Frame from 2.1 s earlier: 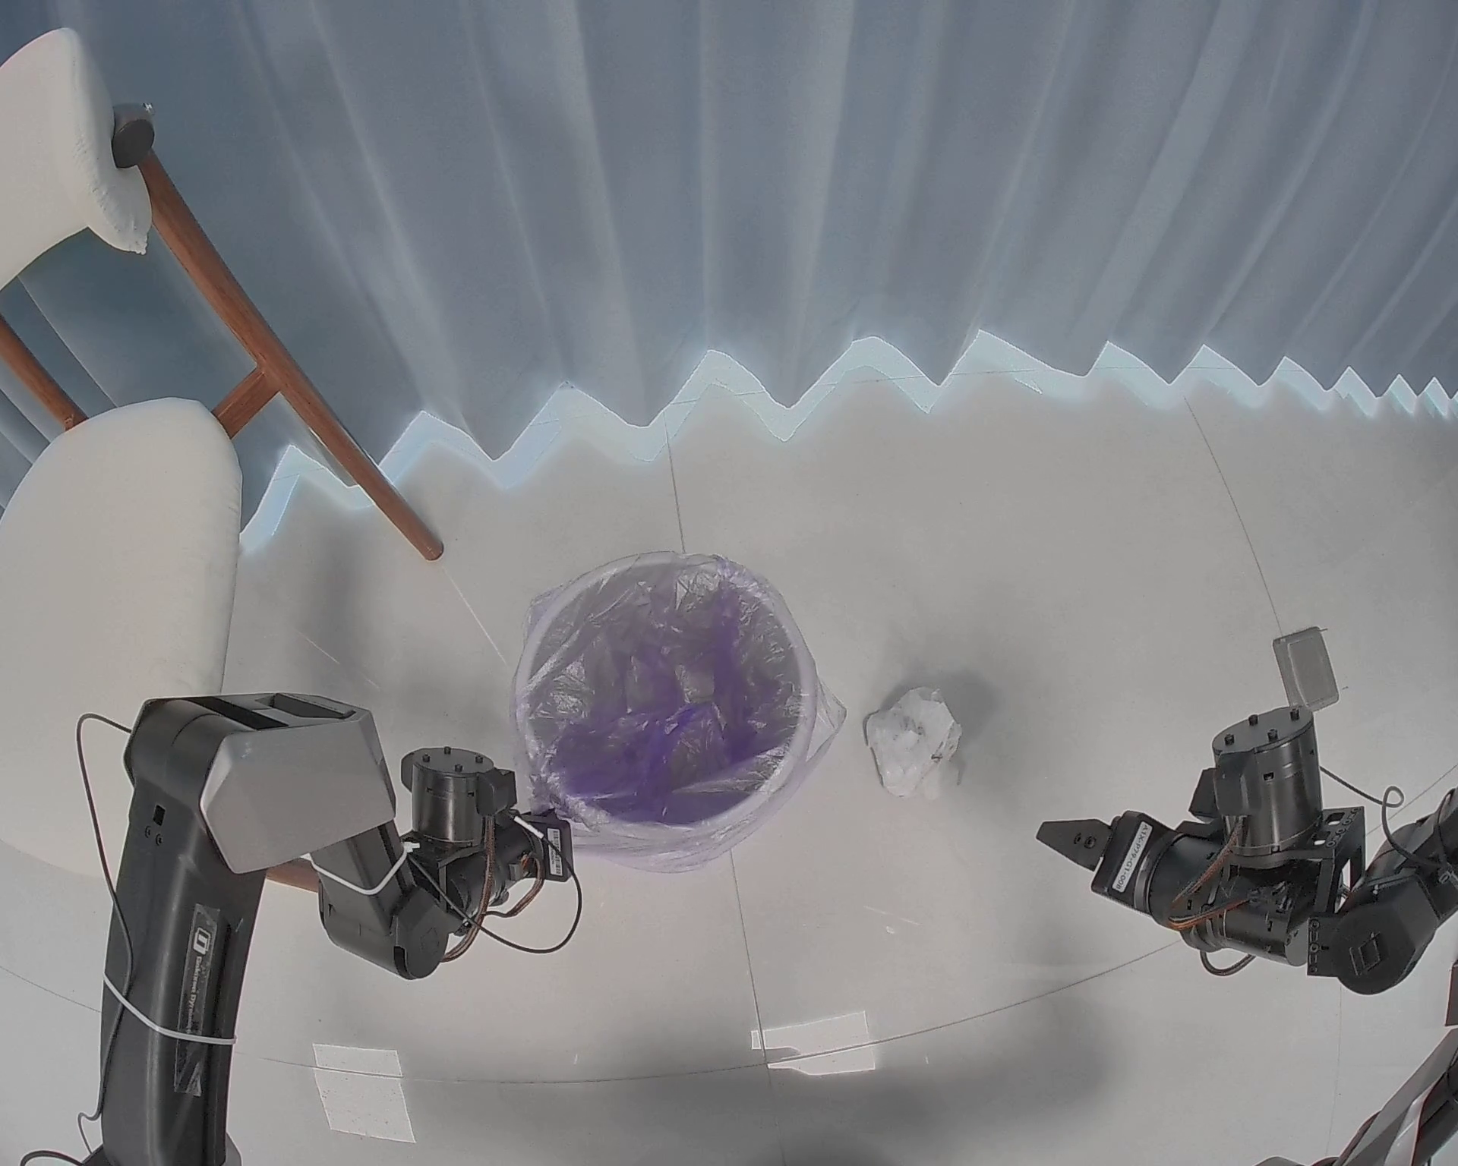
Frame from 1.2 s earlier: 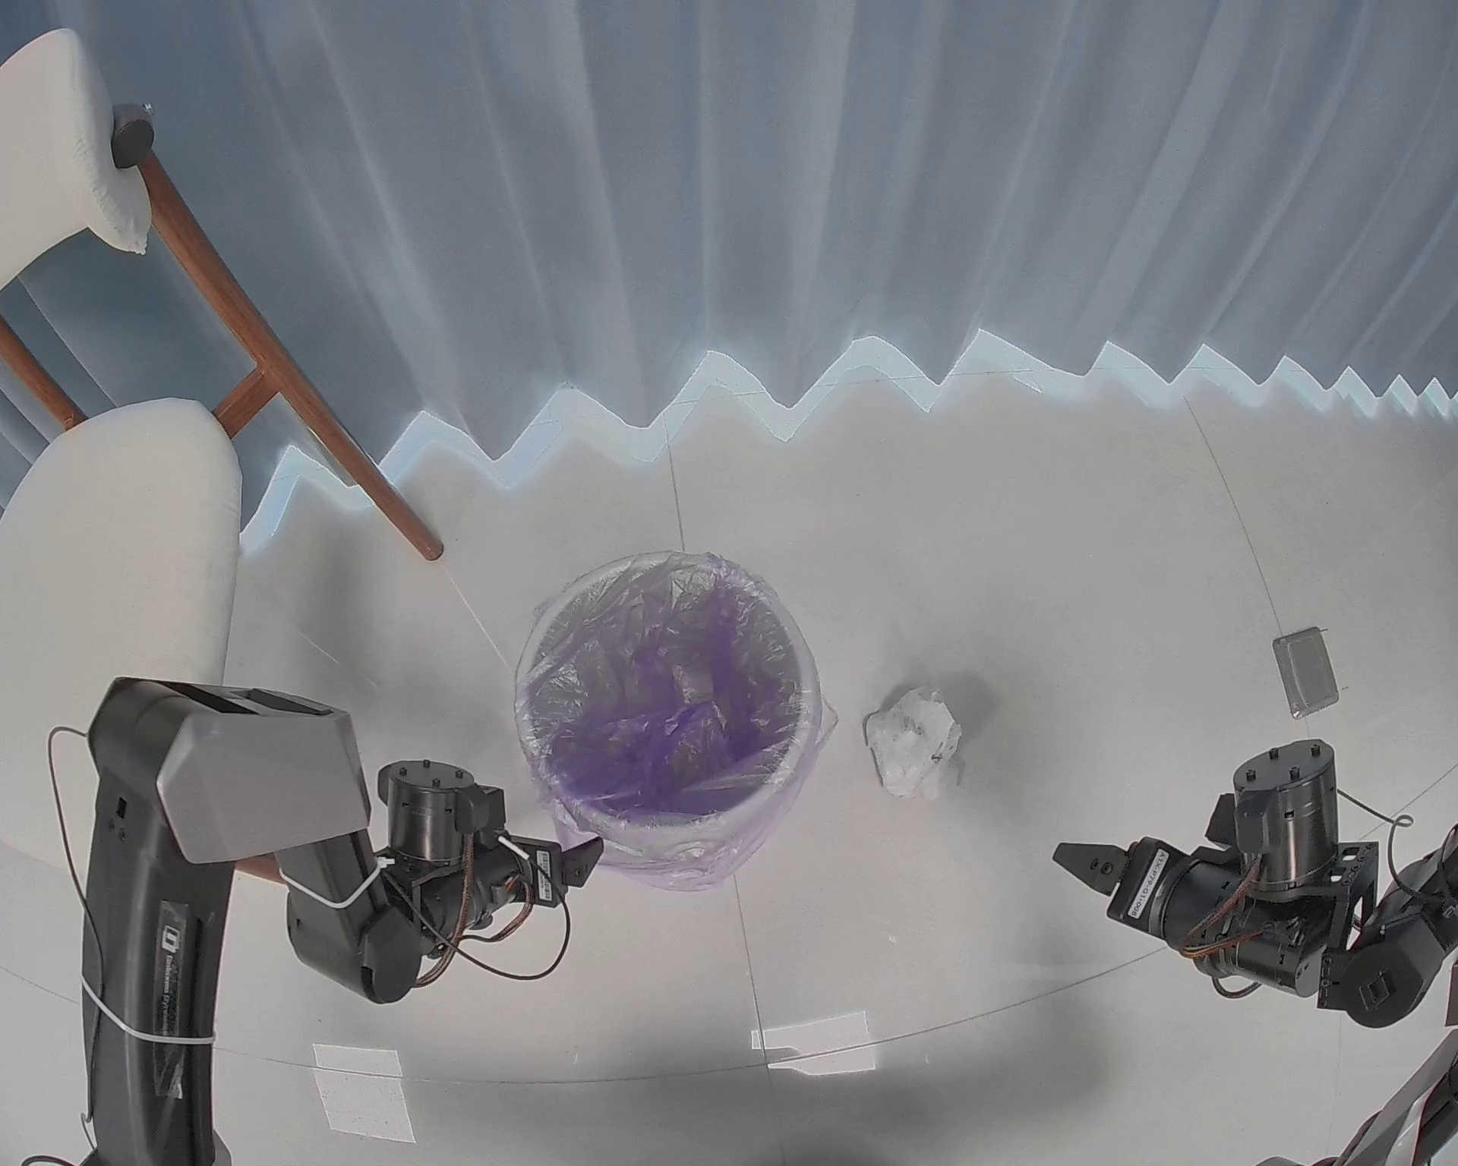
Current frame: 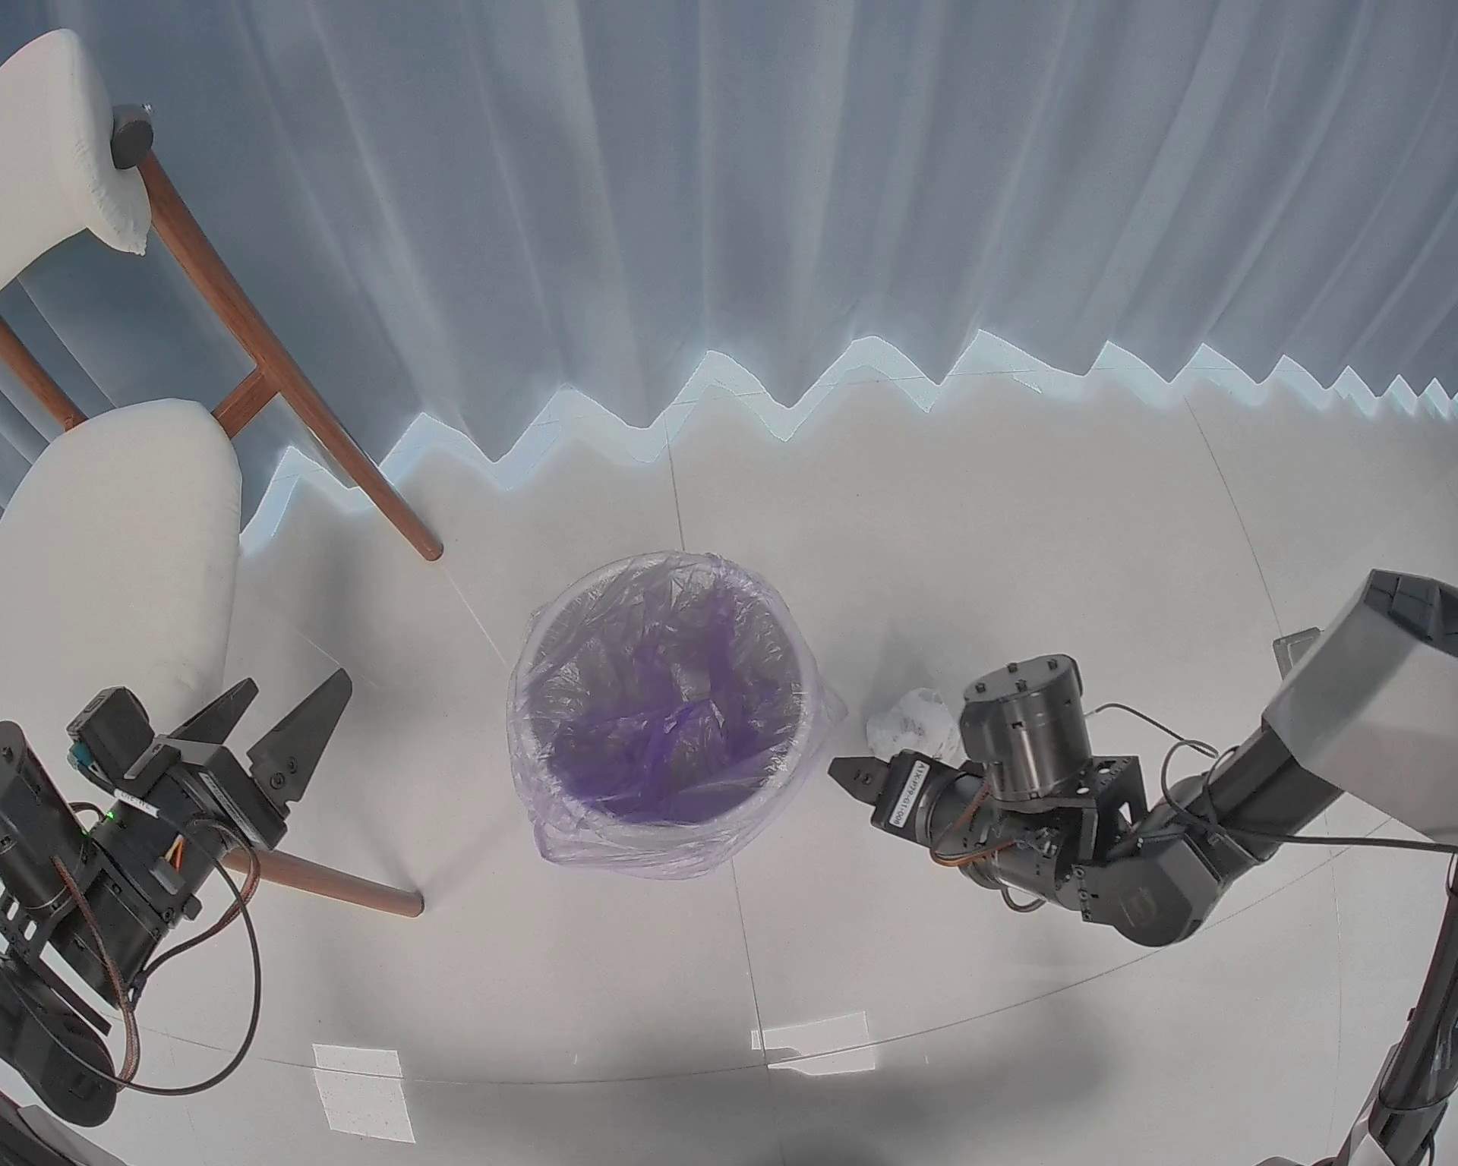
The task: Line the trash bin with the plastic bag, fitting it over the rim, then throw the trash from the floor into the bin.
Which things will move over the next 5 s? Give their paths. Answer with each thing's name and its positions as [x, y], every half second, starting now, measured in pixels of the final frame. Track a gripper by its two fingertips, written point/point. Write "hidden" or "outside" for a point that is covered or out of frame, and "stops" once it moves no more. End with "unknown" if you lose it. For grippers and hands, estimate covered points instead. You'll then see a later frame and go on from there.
white round trash bin: [670, 697] [670, 697] [670, 697] [677, 739] [697, 767] [741, 832] [757, 858] stops
purple plastic bag: [667, 713] [667, 713] [667, 713] [671, 755] [693, 783] [734, 831] [752, 855] stops
robot's left gripper: [256, 692]/[345, 687] [223, 685]/[311, 672] [202, 675]/[289, 658] [202, 675]/[289, 658] [220, 692]/[310, 681] [234, 699]/[323, 690] [248, 704]/[337, 697] [268, 711]/[354, 705] [386, 843]/[474, 846] [464, 953]/[561, 956] [508, 963]/[601, 965]
robot's right gripper: [836, 777]/[935, 817] [751, 736]/[860, 776] [703, 772]/[798, 800] [785, 758]/[800, 760] [808, 730]/[822, 727] [814, 745]/[824, 736] [824, 767]/[833, 757] [785, 789]/[863, 727] [854, 727]/[950, 694] [979, 702]/[1080, 710] [1071, 724]/[1166, 733]

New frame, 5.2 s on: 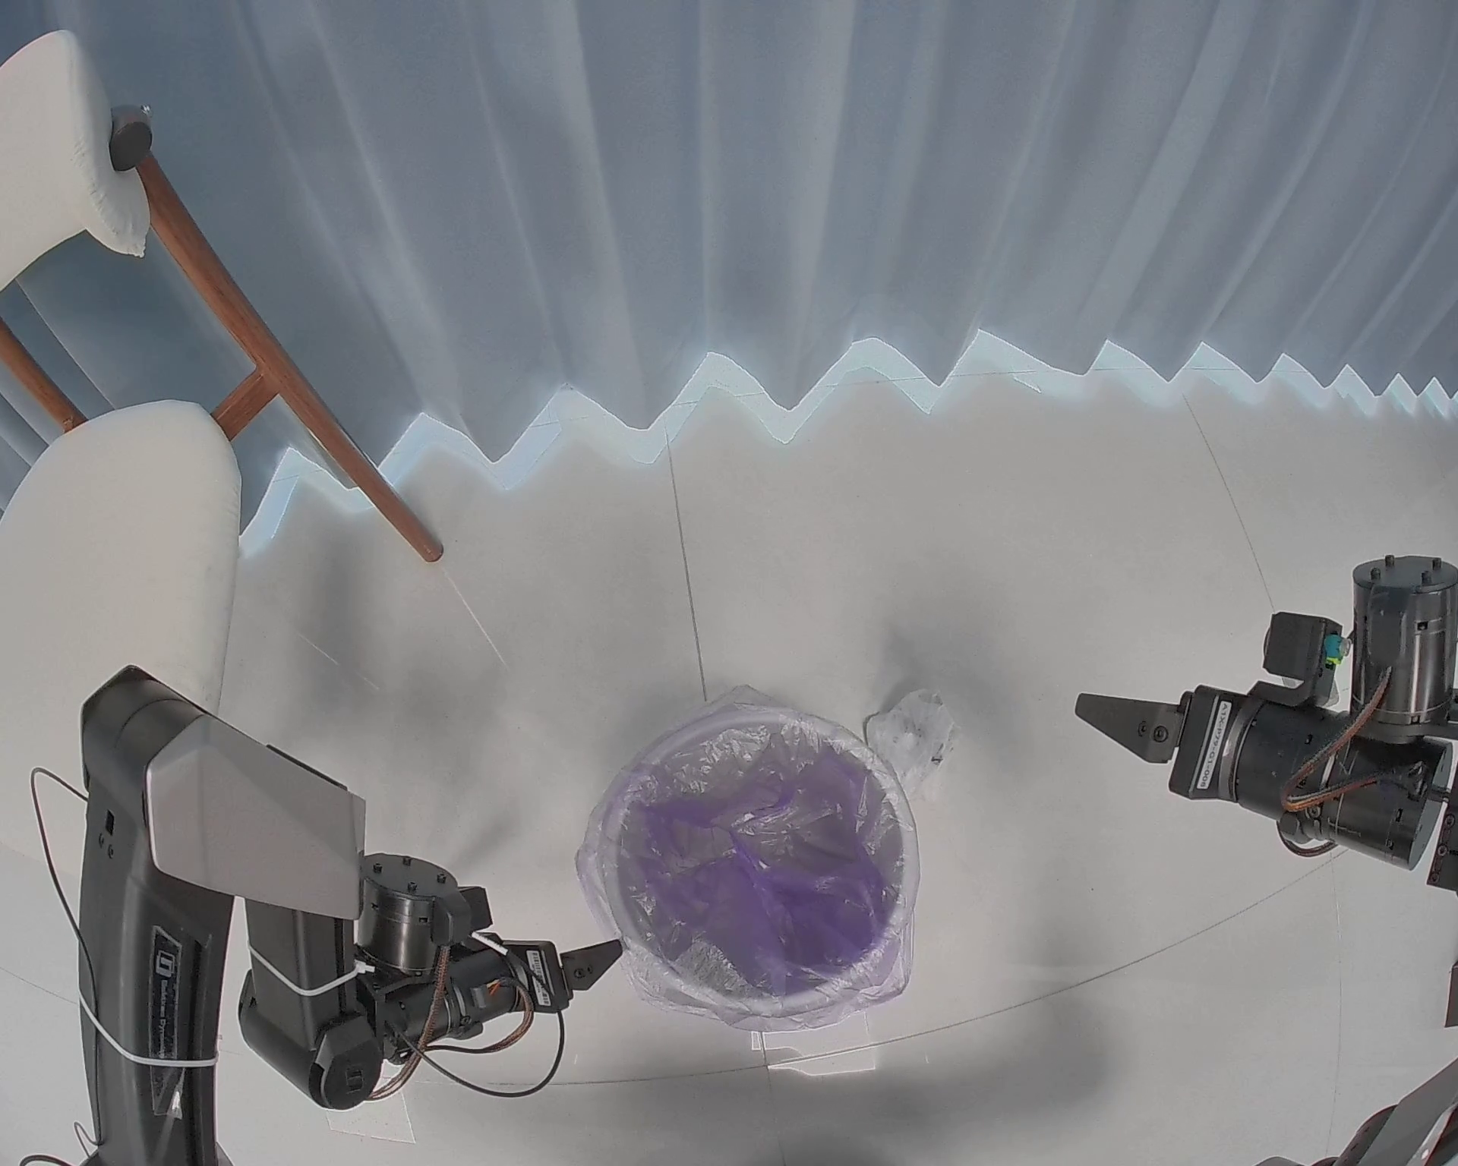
robot's left gripper: [522, 951]/[614, 952] [546, 918]/[636, 919] [584, 919]/[601, 919] [594, 934]/[598, 934] [593, 925]/[597, 925] [584, 913]/[598, 915] [522, 916]/[618, 933] [466, 941]/[567, 966] [524, 904]/[634, 923] [614, 893]/[737, 879] [637, 857]/[762, 838]
robot's right gripper: [1082, 714]/[1175, 726] [1098, 699]/[1193, 714] [1107, 694]/[1202, 709] [1114, 692]/[1208, 708] [1124, 709]/[1217, 722] [1136, 717]/[1226, 730] [1149, 711]/[1238, 725] [1160, 708]/[1246, 725] [1179, 724]/[1260, 741] [1203, 769]/[1279, 780] [1216, 780]/[1288, 792]

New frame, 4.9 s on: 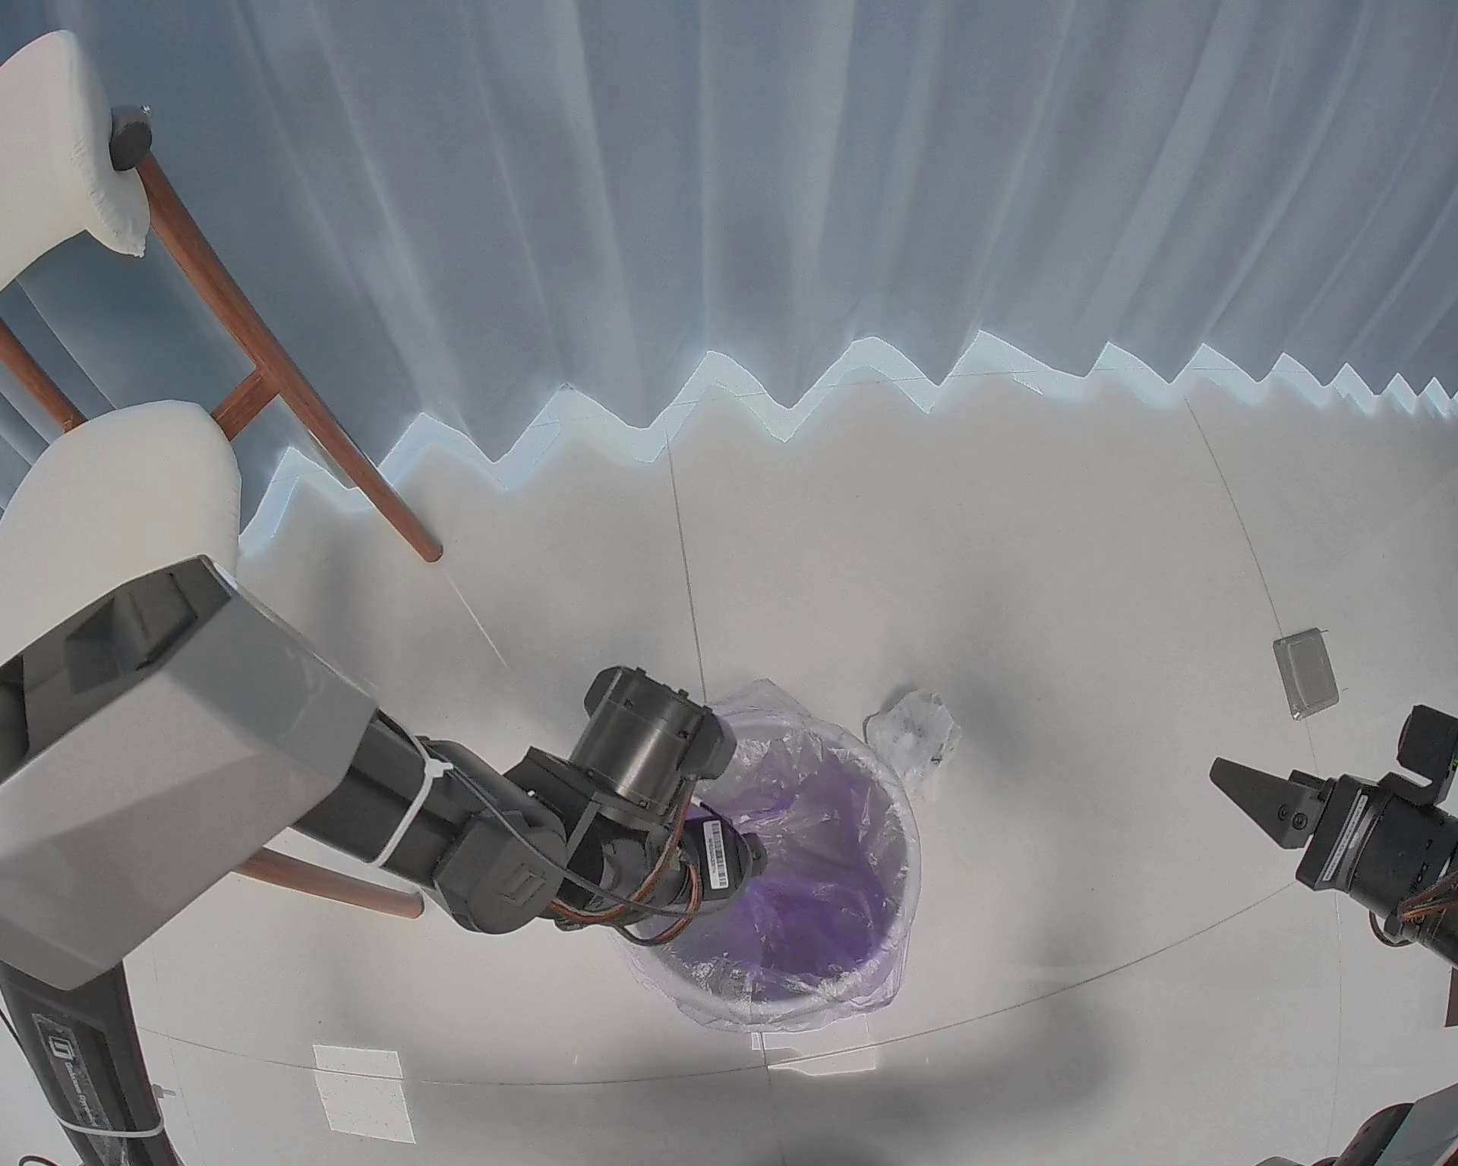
white round trash bin: [763, 863] [763, 863] [763, 863] [763, 863] [763, 863] [797, 889] [793, 852] [774, 803] [761, 776] [748, 748] [745, 742]
purple plastic bag: [761, 863] [761, 863] [761, 863] [761, 863] [761, 863] [792, 892] [785, 862] [765, 817] [754, 789] [743, 762] [740, 756]
robot's left gripper: [632, 879]/[755, 862] [573, 891]/[701, 877] [572, 923]/[692, 901] [616, 933]/[728, 900] [618, 943]/[727, 909] [661, 937]/[686, 929] [639, 871]/[654, 870] [654, 737]/[666, 742] [622, 701]/[633, 707] [585, 647]/[670, 697] [562, 585]/[672, 617]
robot's right gripper: [1215, 780]/[1289, 791] [1218, 777]/[1290, 790] [1223, 772]/[1295, 787] [1227, 770]/[1298, 786] [1226, 770]/[1298, 786] [1226, 769]/[1298, 786] [1226, 775]/[1298, 791] [1229, 788]/[1300, 801] [1234, 799]/[1304, 812] [1232, 811]/[1302, 822] [1211, 838]/[1284, 844]

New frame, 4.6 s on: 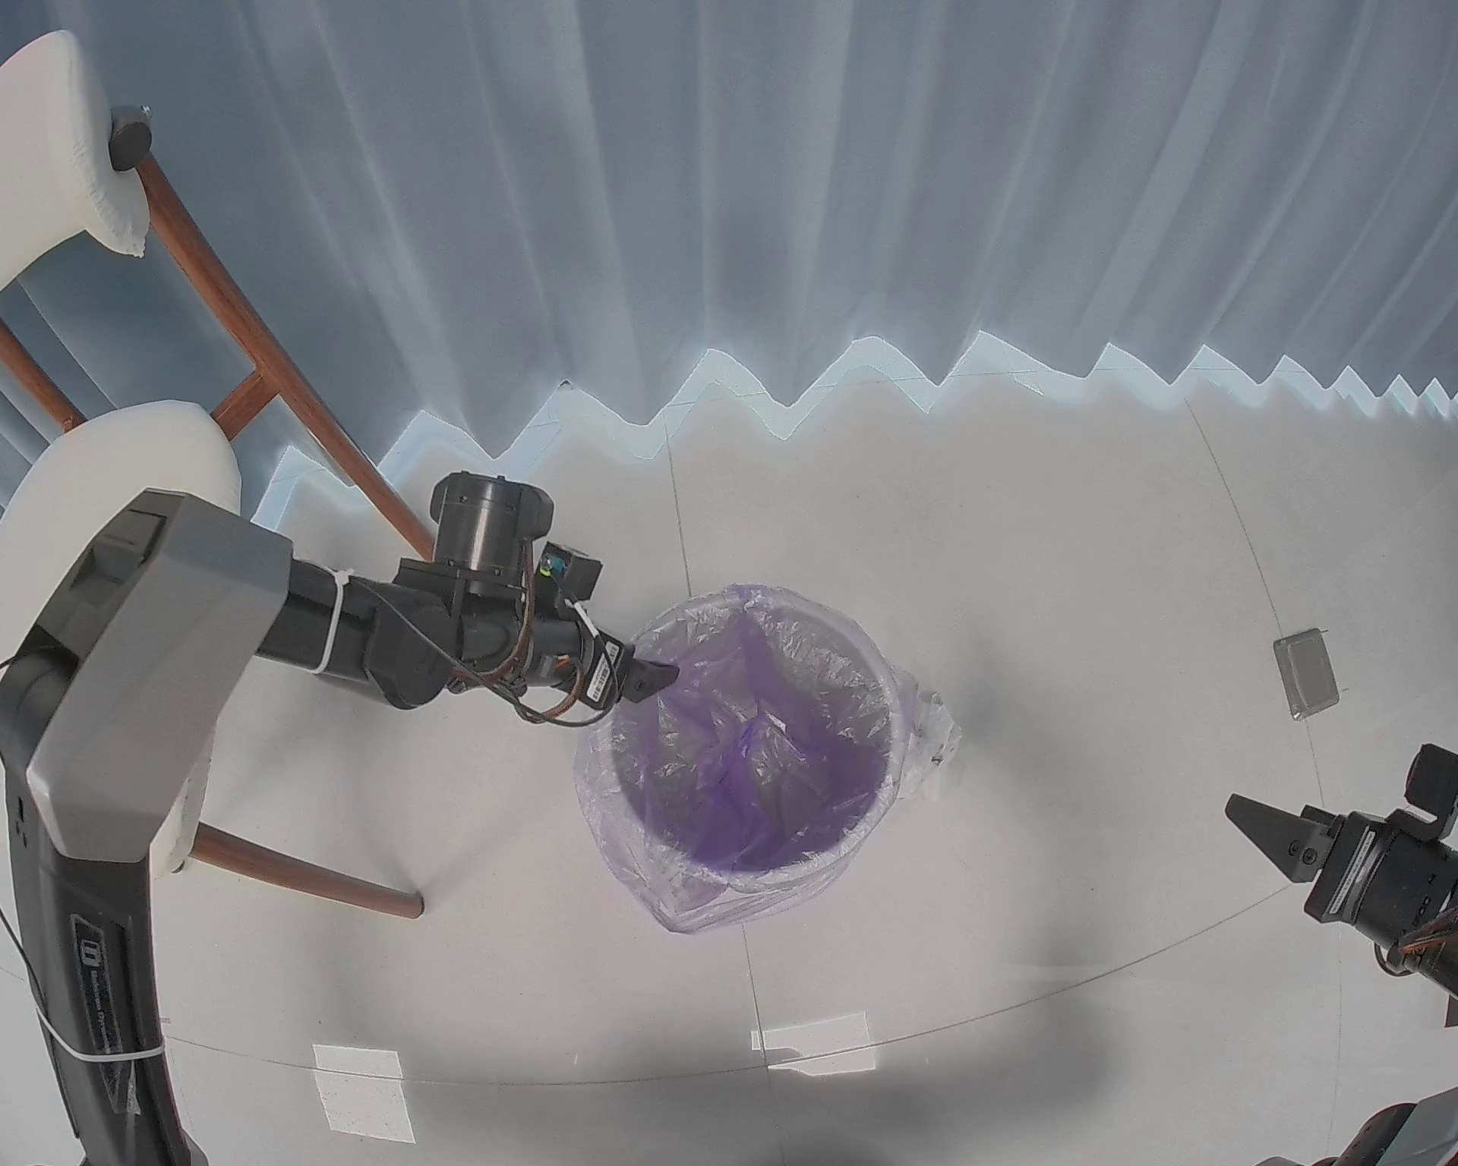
robot's left gripper: [581, 628]/[670, 677] [543, 610]/[656, 643] [388, 780]/[506, 812] [243, 725]/[338, 719] [212, 735]/[304, 727] [210, 744]/[301, 737] [203, 749]/[295, 744] [198, 765]/[288, 763] [196, 784]/[285, 786] [184, 771]/[272, 772] [171, 776]/[260, 779]
robot's right gripper: [1231, 814]/[1302, 825] [1198, 845]/[1272, 849] [1060, 868]/[1150, 859] [911, 840]/[1007, 832] [875, 838]/[970, 831] [846, 829]/[940, 824] [844, 860]/[937, 853] [856, 893]/[950, 891] [869, 881]/[963, 894] [895, 851]/[992, 877] [999, 799]/[1097, 829]

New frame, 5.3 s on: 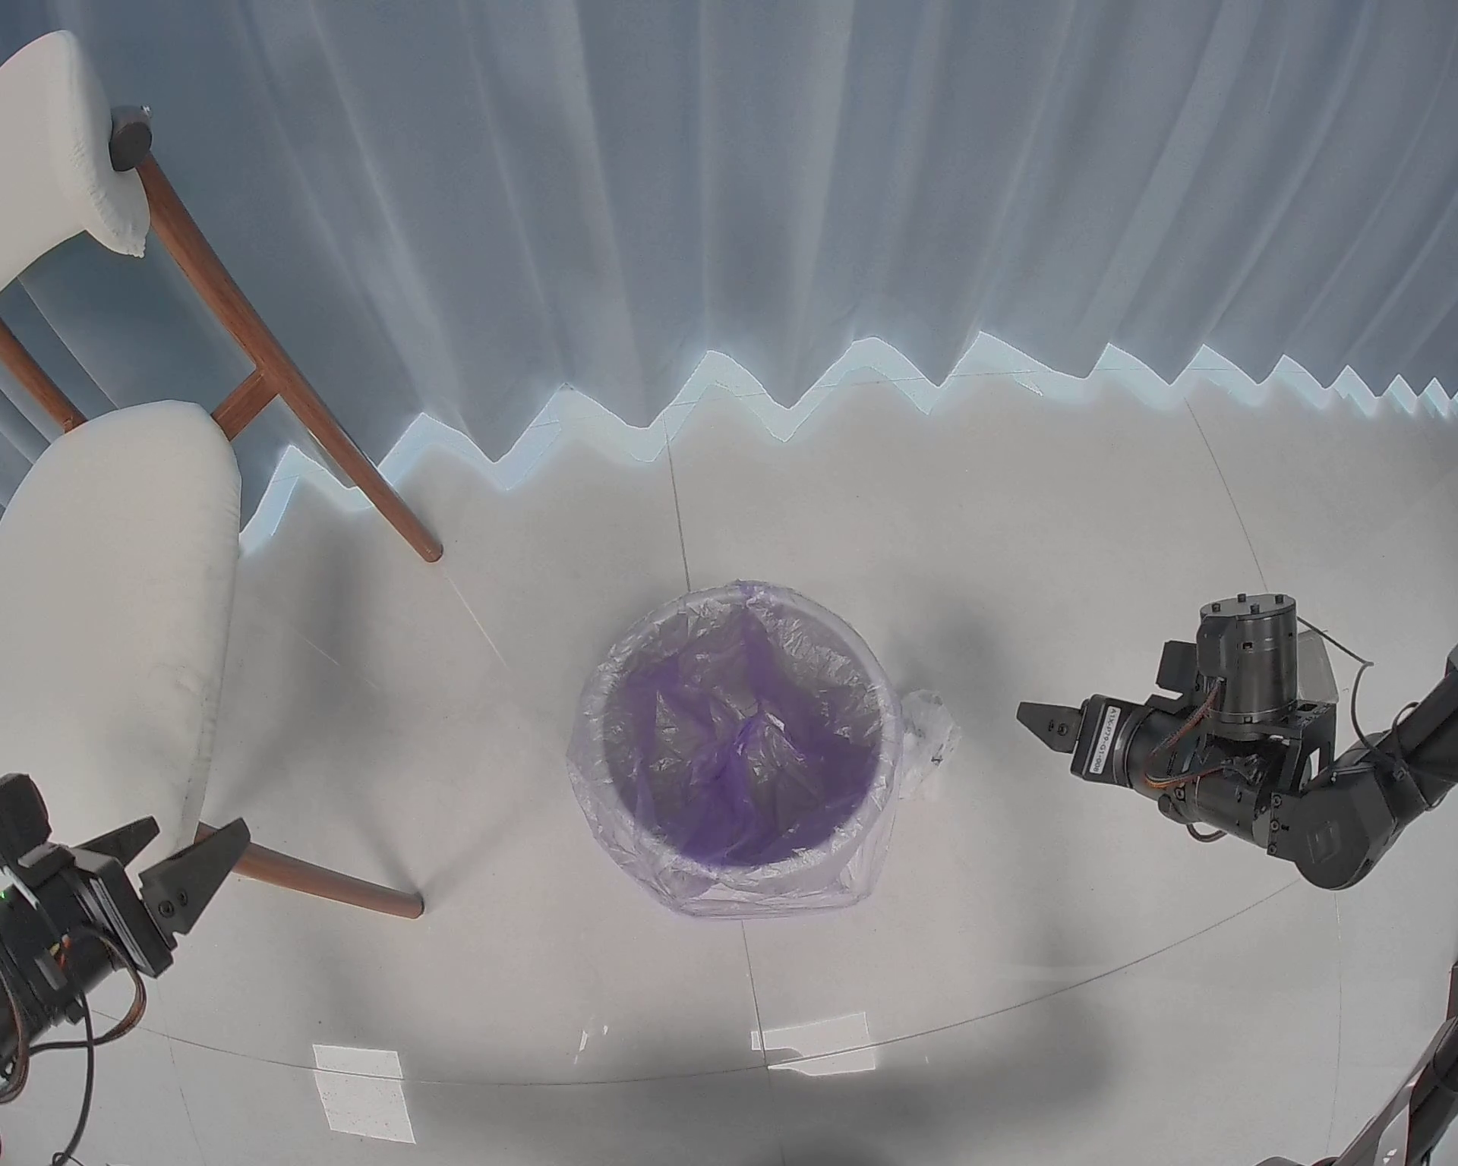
crumpled white trash: [914, 742] [914, 742] [914, 742] [914, 742] [915, 742] [952, 742] [1025, 703] [988, 652] [891, 653] [813, 682] [750, 711]
robot's left gripper: [159, 827]/[245, 833] [183, 930]/[272, 982] [156, 1015]/[259, 1093] [107, 998]/[212, 1060] [107, 998]/[212, 1061] [108, 999]/[212, 1061] [109, 1000]/[213, 1061] [98, 999]/[200, 1049] [99, 995]/[210, 1065] stops
robot's right gripper: [1022, 719]/[1116, 736] [974, 663]/[1064, 676] [953, 662]/[1036, 672] [923, 713]/[1001, 718] [898, 728]/[966, 730] [955, 729]/[962, 730] [1049, 715]/[1056, 716] [1055, 621]/[1063, 621] [872, 641]/[882, 636] [796, 685]/[806, 680] [777, 705]/[786, 700]

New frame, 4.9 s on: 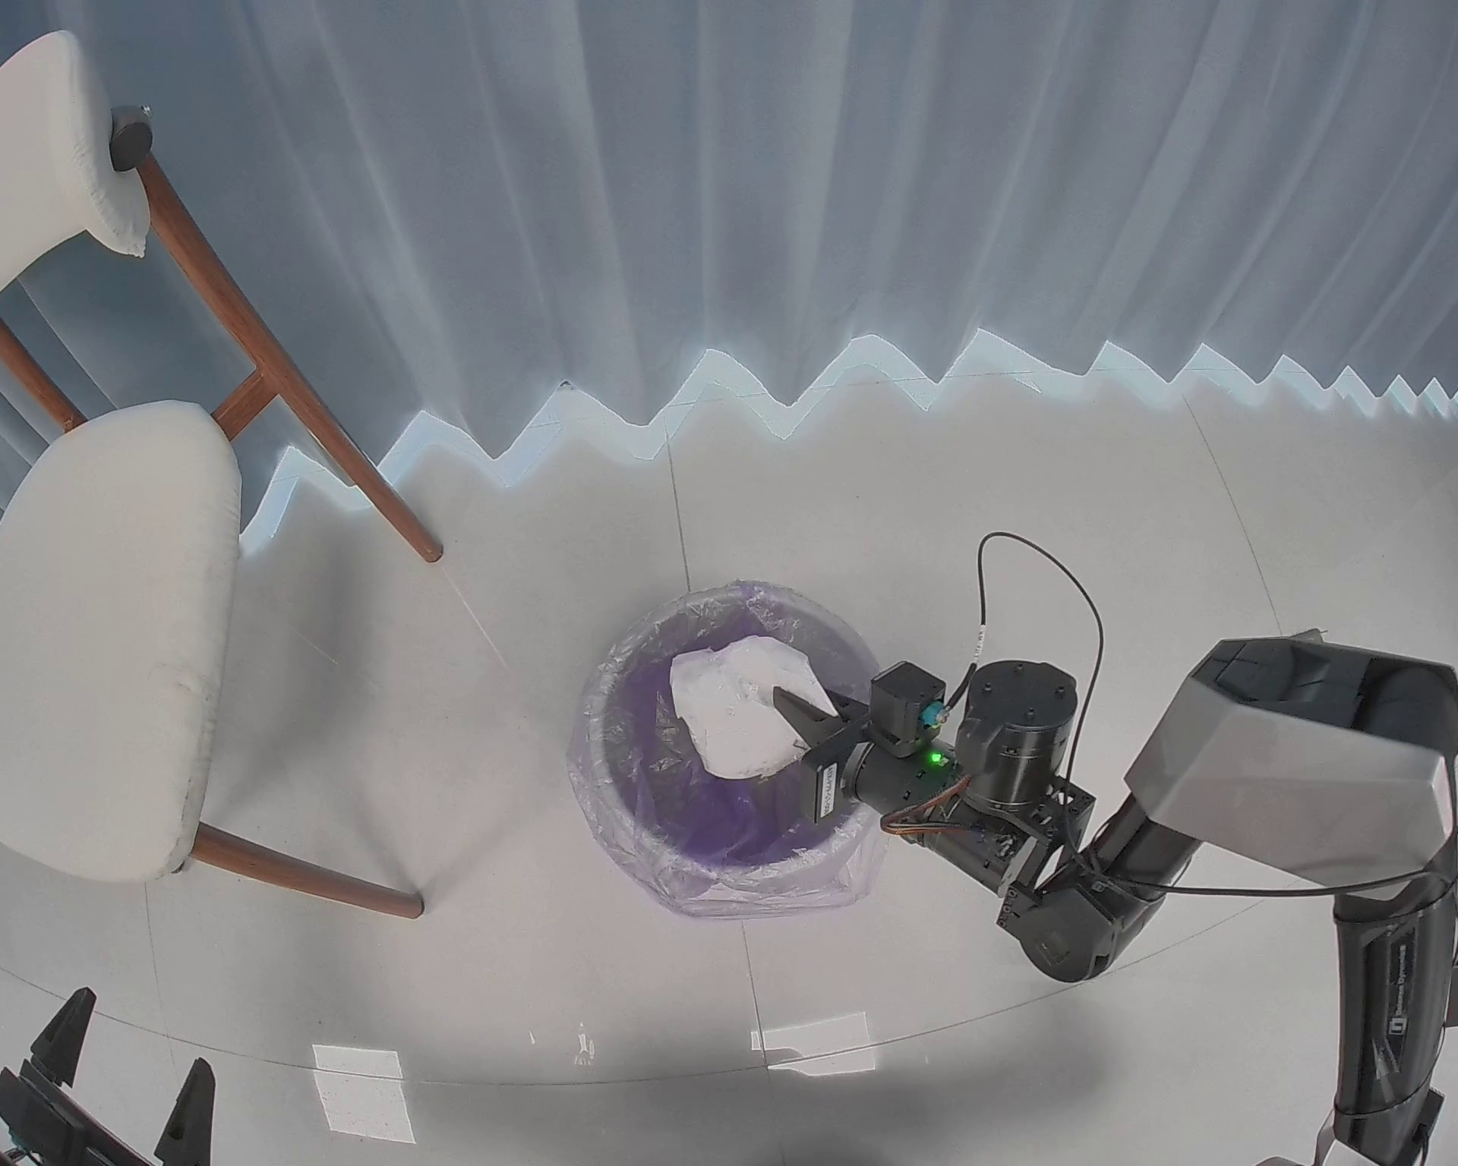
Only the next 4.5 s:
crumpled white trash: [750, 706] [745, 731] [750, 741] [748, 745] [738, 752] stops
robot's right gripper: [778, 703]/[787, 697] [774, 727]/[783, 723] [721, 737]/[813, 687] [721, 668]/[820, 621] [918, 557]/[1026, 529] [1258, 621]/[1342, 609] [1364, 775]/[1440, 744] [1363, 960]/[1440, 902] [1342, 999]/[1420, 936] [1351, 1005]/[1425, 934]

